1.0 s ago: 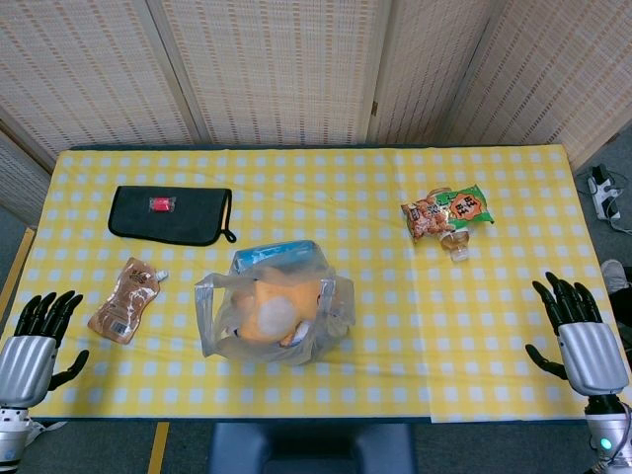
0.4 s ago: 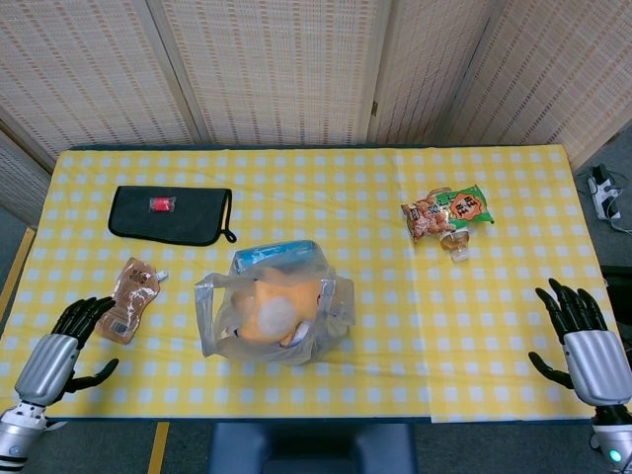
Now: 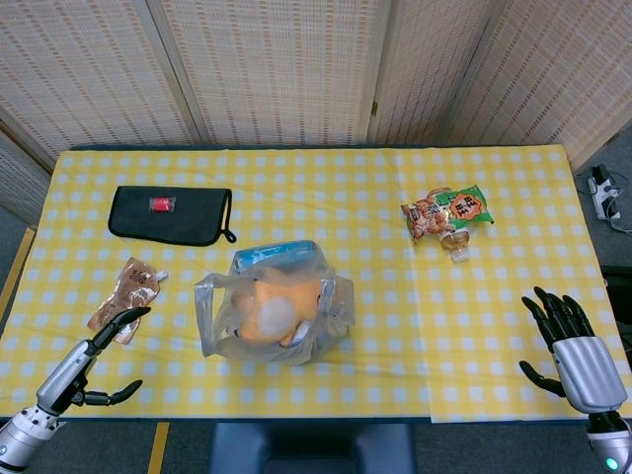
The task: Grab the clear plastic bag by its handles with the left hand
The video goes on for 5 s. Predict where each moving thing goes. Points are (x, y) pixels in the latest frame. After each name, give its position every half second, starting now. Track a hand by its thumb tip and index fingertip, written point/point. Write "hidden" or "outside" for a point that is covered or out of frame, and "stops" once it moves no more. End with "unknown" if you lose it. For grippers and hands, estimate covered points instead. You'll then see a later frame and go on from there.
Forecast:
left robot hand: (141, 381)/(150, 309) (160, 396)/(195, 317) (177, 372)/(220, 301) (195, 368)/(242, 298) (215, 362)/(265, 292) (239, 351)/(289, 283) (263, 350)/(310, 287) (284, 360)/(333, 299) (297, 363)/(351, 306) (297, 374)/(353, 325) (302, 364)/(310, 356)
right robot hand: (520, 361)/(522, 297) (521, 363)/(524, 299) (520, 362)/(522, 297) (521, 360)/(523, 295) (522, 357)/(525, 292) (524, 356)/(527, 291) (526, 355)/(530, 290) (526, 355)/(530, 290) (530, 355)/(537, 289) stops

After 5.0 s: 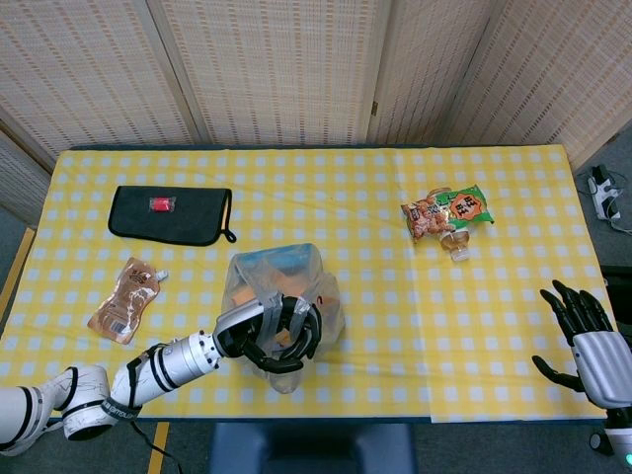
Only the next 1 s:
clear plastic bag with items inside: (281, 311) (282, 306) (264, 301)
left robot hand: (302, 364)/(310, 356) (288, 317)/(291, 315) (268, 282)/(272, 279)

